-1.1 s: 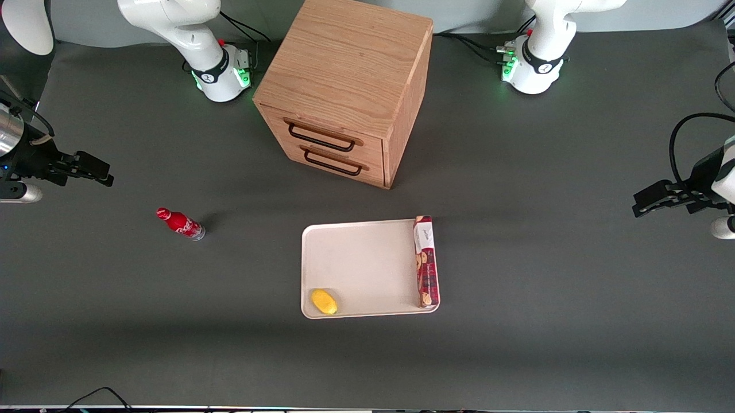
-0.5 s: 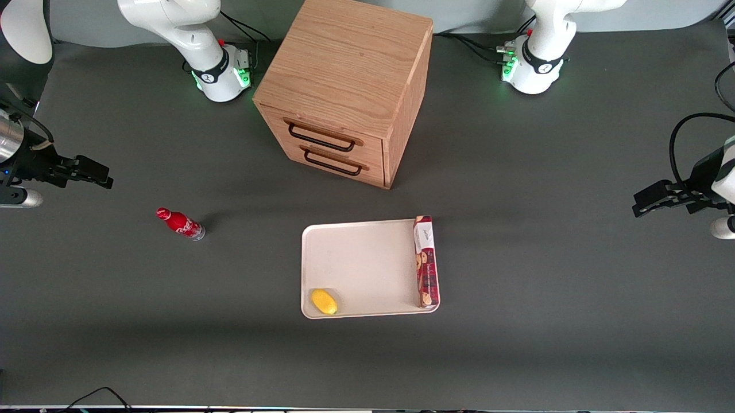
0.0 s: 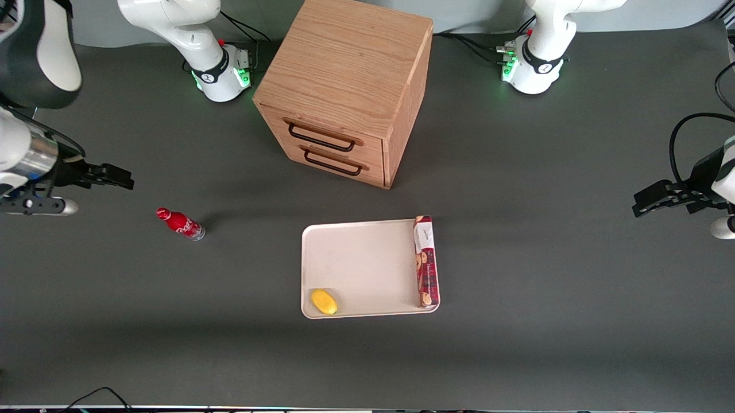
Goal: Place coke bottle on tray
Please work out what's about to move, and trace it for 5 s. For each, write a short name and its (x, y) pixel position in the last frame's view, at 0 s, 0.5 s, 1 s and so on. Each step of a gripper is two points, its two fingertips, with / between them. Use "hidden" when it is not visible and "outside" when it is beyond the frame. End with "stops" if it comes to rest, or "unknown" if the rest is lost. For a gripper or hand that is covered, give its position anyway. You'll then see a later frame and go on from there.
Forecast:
red coke bottle: (181, 224) (181, 224) (181, 224) (181, 224) (181, 224) (178, 223) (173, 223) (137, 207) (189, 200) (269, 226) (300, 242)
gripper: (94, 186)/(132, 187) (130, 208)/(164, 209) (141, 211)/(173, 212) (144, 215)/(175, 217) (147, 218)/(177, 219) (160, 220)/(170, 220) (152, 220)/(163, 220) (104, 204)/(118, 202) (158, 195)/(172, 192) (253, 215)/(266, 212) (295, 252)/(307, 250)

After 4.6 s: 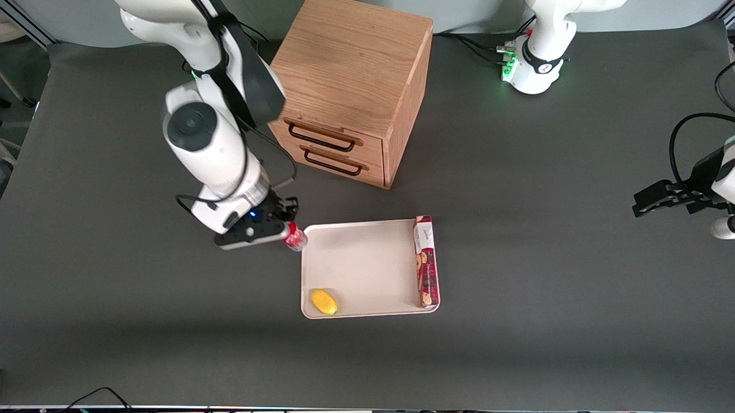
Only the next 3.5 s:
red coke bottle: (293, 235) (303, 245) (313, 256) (318, 260) stops
gripper: (270, 228)/(283, 225) (298, 256)/(309, 254) (302, 260)/(313, 258) (292, 262)/(322, 257) (284, 262)/(320, 257) (185, 210)/(224, 208) (106, 187)/(142, 188) (68, 185)/(107, 188)

